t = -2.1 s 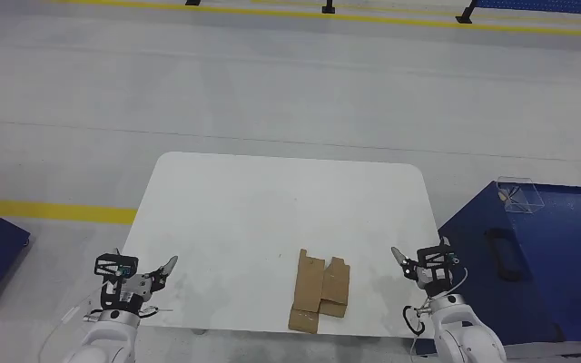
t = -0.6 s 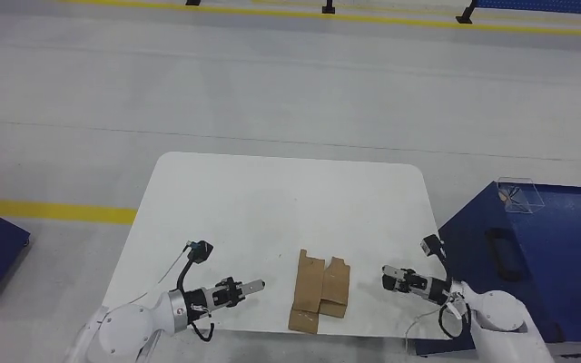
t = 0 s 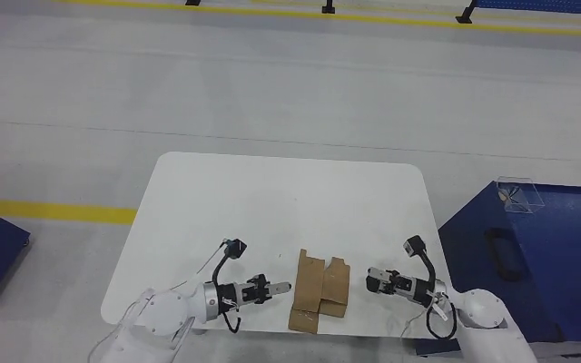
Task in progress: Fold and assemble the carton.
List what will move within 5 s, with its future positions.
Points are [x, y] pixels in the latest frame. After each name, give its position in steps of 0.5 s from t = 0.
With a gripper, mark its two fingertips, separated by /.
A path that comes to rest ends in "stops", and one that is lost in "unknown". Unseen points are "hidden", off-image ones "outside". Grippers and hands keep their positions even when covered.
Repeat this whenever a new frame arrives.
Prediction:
brown cardboard carton: [319, 290] [319, 290] [324, 288] [329, 286] [333, 282] [333, 269] [320, 257] [318, 249] [345, 207] [347, 198] [338, 240]
robot's left gripper: [269, 284]/[290, 285] [290, 288]/[313, 285] [293, 289]/[318, 283] [310, 288]/[319, 286] [312, 282]/[312, 282] [280, 264]/[282, 260] [270, 272]/[278, 258] stops
robot's right gripper: [370, 270]/[367, 280] [353, 276]/[353, 289] [350, 279]/[351, 291] [350, 279]/[349, 292] [345, 274]/[346, 282] [349, 256]/[348, 256] [334, 275]/[334, 274] [326, 277]/[325, 276] [333, 211]/[333, 212] [345, 209]/[345, 210] [350, 281]/[349, 280]

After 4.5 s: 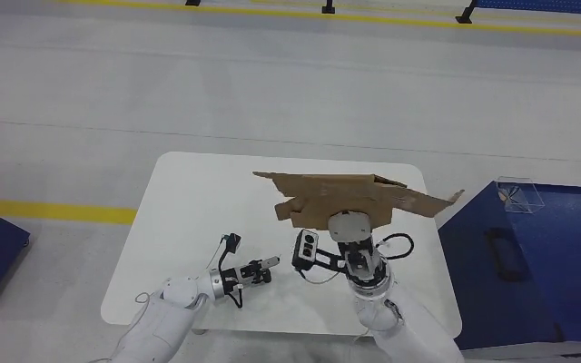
brown cardboard carton: [347, 198] [338, 240] [361, 243] [395, 200] [372, 203] [374, 240] [397, 281] [367, 247] [330, 271] [301, 299] [295, 280]
robot's left gripper: [270, 272]/[278, 258] [270, 272]/[278, 258] [270, 272]/[278, 258] [270, 272]/[278, 258] [270, 272]/[278, 258] [270, 272]/[278, 258] [270, 272]/[278, 258] [268, 258]/[269, 244] [262, 268]/[238, 254] [288, 291]/[275, 282] [286, 288]/[286, 288]
robot's right gripper: [345, 209]/[345, 210] [350, 281]/[349, 280] [348, 284]/[347, 283] [451, 172]/[452, 171] [359, 253]/[359, 253] [399, 252]/[400, 252] [385, 288]/[385, 287] [375, 267]/[375, 266] [346, 282]/[346, 282] [315, 300]/[315, 300] [323, 288]/[310, 295]

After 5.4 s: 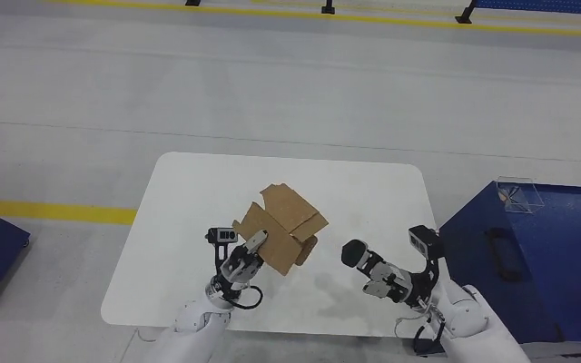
brown cardboard carton: [283, 227] [313, 250] [307, 268] [301, 287] [284, 313] [297, 326] [303, 321] [319, 306] [306, 315] [298, 318] [299, 308]
robot's left gripper: [268, 230]/[268, 230] [296, 248]/[295, 248] [289, 245]/[287, 245] [230, 213]/[197, 214] [269, 232]/[231, 231] [292, 296]/[268, 272] [283, 287]/[252, 262] [258, 299]/[268, 305] [255, 297]/[281, 308] [265, 299]/[293, 315] [287, 301]/[288, 301]
robot's right gripper: [367, 289]/[343, 248] [337, 285]/[327, 252] [320, 271]/[319, 271] [324, 290]/[324, 289] [312, 325]/[312, 325] [313, 329]/[313, 329] [323, 306]/[322, 306] [339, 303]/[339, 303] [323, 324]/[323, 323] [316, 325]/[316, 325] [325, 312]/[323, 303]

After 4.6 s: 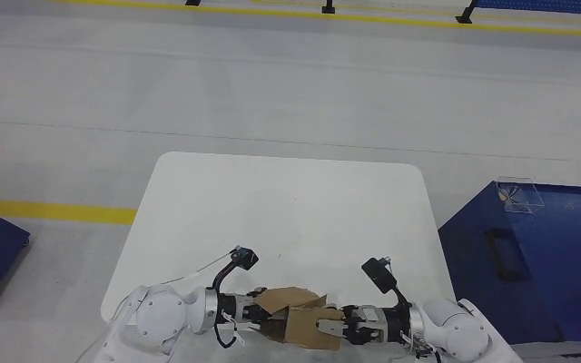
brown cardboard carton: [297, 318] [299, 306] [302, 294] [301, 279] [299, 262] [303, 264] [318, 293] [309, 275] [308, 270] [306, 266] [304, 264]
robot's left gripper: [268, 299]/[294, 314] [288, 288]/[289, 288] [291, 279]/[291, 279] [285, 255]/[285, 255] [288, 242]/[288, 242] [304, 265]/[304, 264] [313, 283]/[313, 283] [310, 278]/[310, 278] [313, 282]/[313, 281] [310, 280]/[310, 279] [314, 284]/[314, 283]
robot's right gripper: [315, 325]/[315, 324] [337, 306]/[333, 287] [381, 305]/[360, 270] [408, 271]/[379, 247] [407, 271]/[369, 251] [384, 254]/[391, 233] [357, 260]/[382, 245] [344, 274]/[369, 258] [342, 275]/[365, 259] [348, 279]/[369, 259] [361, 265]/[383, 251]

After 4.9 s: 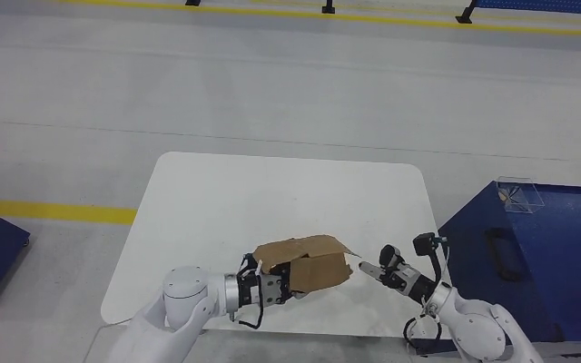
brown cardboard carton: [304, 263] [306, 267] [307, 270] [308, 273] [308, 272] [307, 270] [310, 278] [314, 285] [314, 287] [310, 280] [306, 274]
robot's left gripper: [312, 280]/[312, 279] [321, 299]/[321, 298] [320, 301]/[320, 300] [312, 287]/[312, 287] [307, 282]/[307, 282] [311, 286]/[311, 286] [319, 299]/[319, 299] [319, 297]/[319, 297] [320, 299]/[320, 299] [319, 295]/[319, 295] [310, 274]/[310, 274]
robot's right gripper: [360, 265]/[382, 251] [340, 277]/[364, 260] [347, 268]/[371, 252] [345, 285]/[367, 263] [344, 291]/[366, 266] [372, 266]/[394, 250] [342, 286]/[365, 262] [348, 280]/[369, 258] [347, 280]/[367, 259] [348, 280]/[368, 258] [363, 277]/[383, 256]

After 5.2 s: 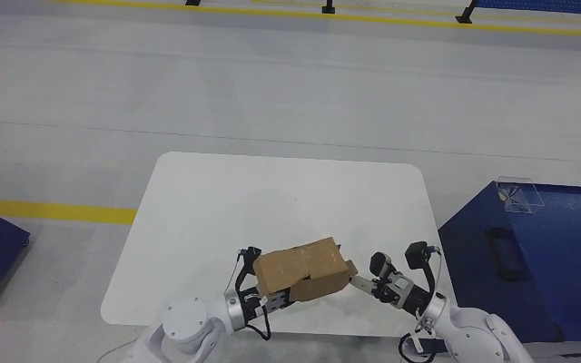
robot's right gripper: [351, 280]/[373, 258] [342, 281]/[366, 256] [349, 252]/[392, 227] [336, 260]/[379, 231] [329, 265]/[372, 235] [360, 255]/[403, 234] [347, 278]/[375, 256] [353, 272]/[378, 250] [343, 276]/[371, 252] [354, 270]/[380, 251] [358, 265]/[380, 247]

